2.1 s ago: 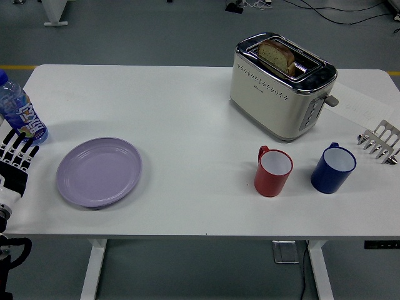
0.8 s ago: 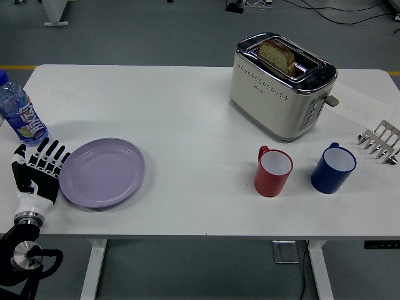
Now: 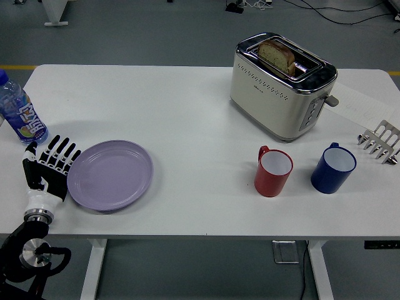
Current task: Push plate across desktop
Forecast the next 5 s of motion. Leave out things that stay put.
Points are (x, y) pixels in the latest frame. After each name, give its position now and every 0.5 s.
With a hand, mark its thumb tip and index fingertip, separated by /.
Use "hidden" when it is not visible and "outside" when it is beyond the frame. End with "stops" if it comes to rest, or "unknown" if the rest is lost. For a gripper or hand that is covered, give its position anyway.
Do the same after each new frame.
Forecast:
purple plate: (110, 175) (124, 178) (139, 182) (154, 187) (165, 190) (175, 190) (181, 191) (185, 192) (188, 192) stops
black and white robot hand: (34, 143)/(58, 136) (51, 141)/(75, 135) (71, 141)/(94, 136) (89, 141)/(113, 138) (102, 139)/(125, 137) (111, 137)/(135, 136) (118, 137)/(142, 136) (123, 136)/(147, 135) (125, 137)/(149, 136) (115, 133)/(139, 132) (91, 122)/(116, 119)

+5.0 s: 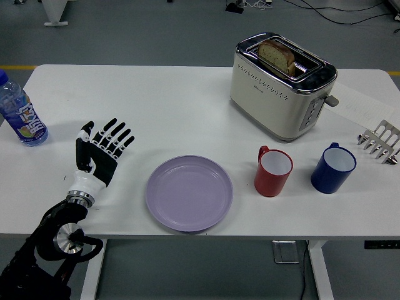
black and white robot hand: (91, 122)/(116, 119) (23, 113)/(49, 108) (0, 121)/(3, 115) outside outside outside outside outside outside outside outside

